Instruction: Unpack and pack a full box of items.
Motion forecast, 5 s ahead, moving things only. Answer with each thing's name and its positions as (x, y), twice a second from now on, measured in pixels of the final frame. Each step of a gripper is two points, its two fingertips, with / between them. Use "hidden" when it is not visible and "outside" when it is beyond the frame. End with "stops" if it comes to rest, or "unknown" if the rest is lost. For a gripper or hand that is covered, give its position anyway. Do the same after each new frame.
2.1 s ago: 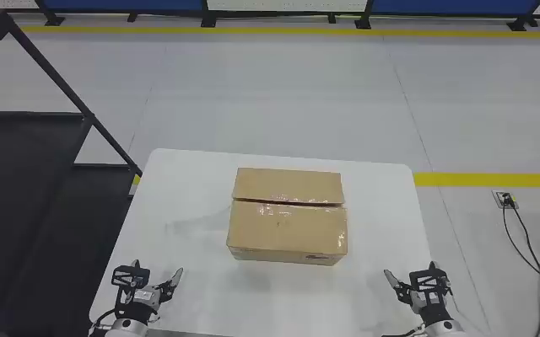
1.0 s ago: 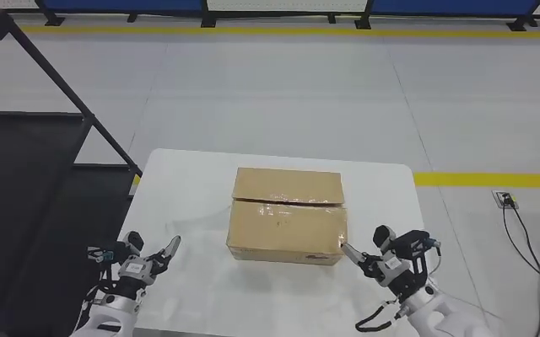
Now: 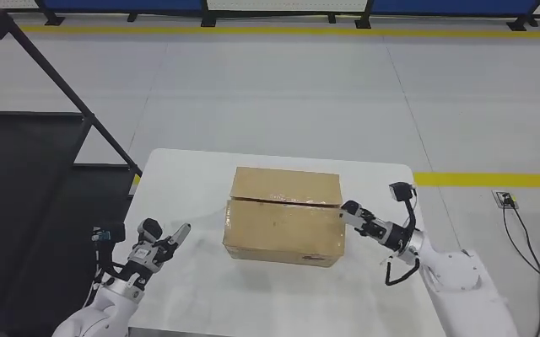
robot's left gripper: (150, 222)/(190, 226) (167, 219)/(207, 227) (194, 242)/(231, 271) (197, 244)/(234, 272) (197, 244)/(234, 272) (197, 244)/(234, 272) (197, 244)/(234, 272) (197, 244)/(234, 272) (186, 238)/(223, 262) (176, 229)/(220, 237) (193, 227)/(235, 240)
robot's right gripper: (342, 217)/(343, 207) (354, 266)/(336, 238) (331, 293)/(329, 261) (339, 241)/(331, 236) (329, 186)/(324, 210) (322, 128)/(332, 151) (295, 139)/(327, 152) (294, 131)/(317, 149) (283, 159)/(297, 173) (259, 186)/(280, 197) (254, 184)/(272, 199)

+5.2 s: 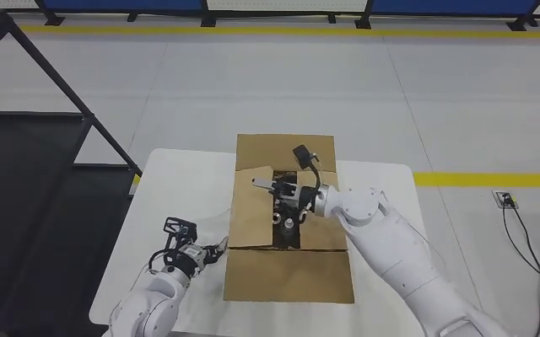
robot's left gripper: (190, 227)/(233, 239) (182, 236)/(228, 256) (168, 227)/(214, 232) (150, 240)/(194, 242) (149, 232)/(195, 236) (153, 211)/(207, 230) (259, 206)/(299, 238) (270, 216)/(305, 237) (294, 222)/(324, 229) (311, 212)/(343, 221) (313, 211)/(346, 217)
robot's right gripper: (253, 179)/(267, 196) (221, 178)/(238, 192) (217, 184)/(231, 193) (259, 176)/(263, 181) (291, 184)/(288, 184) (319, 183)/(312, 182) (390, 189)/(370, 187) (402, 189)/(377, 186) (426, 187)/(396, 183) (432, 188)/(402, 184) (395, 212)/(381, 218)

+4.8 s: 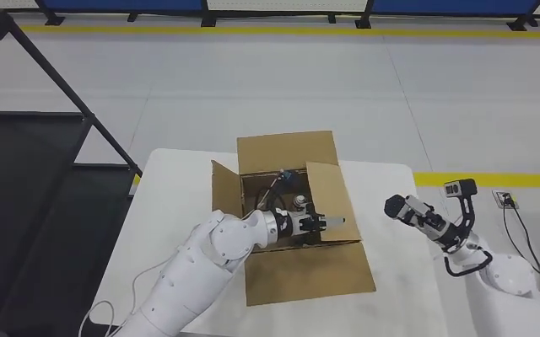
cardboard box: (294, 215) (294, 215) (292, 216) (283, 219) stops
robot's left gripper: (312, 212)/(345, 220) (316, 206)/(347, 210) (320, 205)/(351, 207) (322, 208)/(353, 211) (342, 219)/(380, 229) (359, 233)/(404, 245) (365, 230)/(411, 240) (321, 196)/(359, 217) (169, 214)/(170, 246) (99, 265)/(81, 294) (100, 266)/(82, 294)
robot's right gripper: (410, 198)/(387, 201) (383, 210)/(374, 221) (367, 224)/(353, 232) (365, 233)/(344, 240) (456, 215)/(409, 211) (503, 221)/(442, 210) (507, 211)/(449, 200) (499, 205)/(444, 193) (315, 226)/(331, 195) (273, 242)/(306, 210) (268, 241)/(303, 213)

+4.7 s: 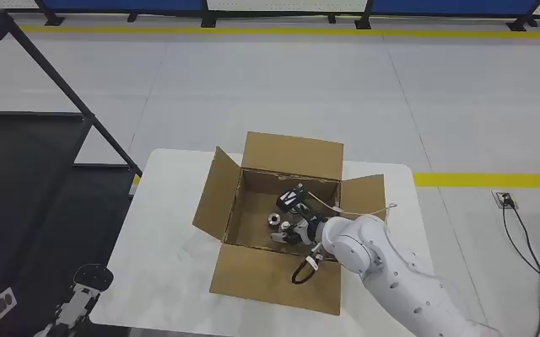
small white bottle: (286, 230) (286, 230) (293, 226) (300, 221) (328, 221) (387, 226) (401, 221) (407, 218) stops
robot's right gripper: (270, 239)/(304, 210) (268, 245)/(302, 218) (269, 239)/(294, 223) (275, 230)/(283, 225) (325, 211)/(336, 207) (376, 221)/(386, 221) (396, 215)/(405, 218) (401, 216)/(411, 218) (394, 206)/(437, 217) (354, 201)/(414, 190) (298, 219)/(345, 192)

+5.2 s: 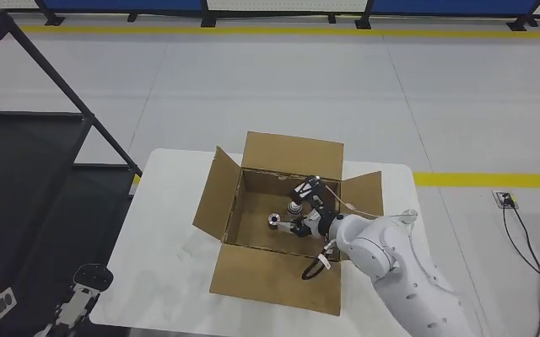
spray can: (294, 211) (294, 211) (291, 206) (348, 205) (374, 227) (402, 235) (406, 241) (406, 245) stops
robot's left gripper: (100, 266)/(82, 294) (101, 266)/(82, 294) (101, 266)/(82, 294) (101, 266)/(82, 294) (101, 266)/(82, 294) (101, 266)/(82, 294) (101, 266)/(82, 294) (100, 266)/(82, 294) (100, 266)/(82, 294) (71, 262)/(49, 283) (67, 262)/(43, 282)
robot's right gripper: (275, 228)/(311, 199) (276, 218)/(312, 197) (283, 206)/(293, 201) (336, 200)/(350, 197) (372, 227)/(386, 226) (394, 231)/(406, 232) (401, 237)/(413, 238) (391, 237)/(430, 242) (381, 219)/(441, 219) (266, 228)/(303, 200) (252, 234)/(284, 210)

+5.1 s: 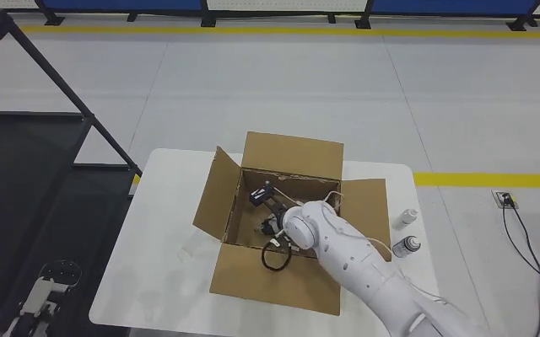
small metal cylinder coupling: (274, 221) (268, 210) (321, 217) (358, 239) (389, 263) (401, 274) (401, 274) (401, 273) (402, 272) (402, 272) (408, 269)
robot's right gripper: (252, 233)/(283, 210) (260, 212)/(266, 208) (299, 208)/(308, 204) (397, 253)/(407, 253) (397, 267)/(406, 268) (394, 266)/(408, 268) (395, 252)/(426, 257) (392, 251)/(441, 257) (388, 270)/(436, 271) (388, 273)/(425, 275) (402, 268)/(411, 268)

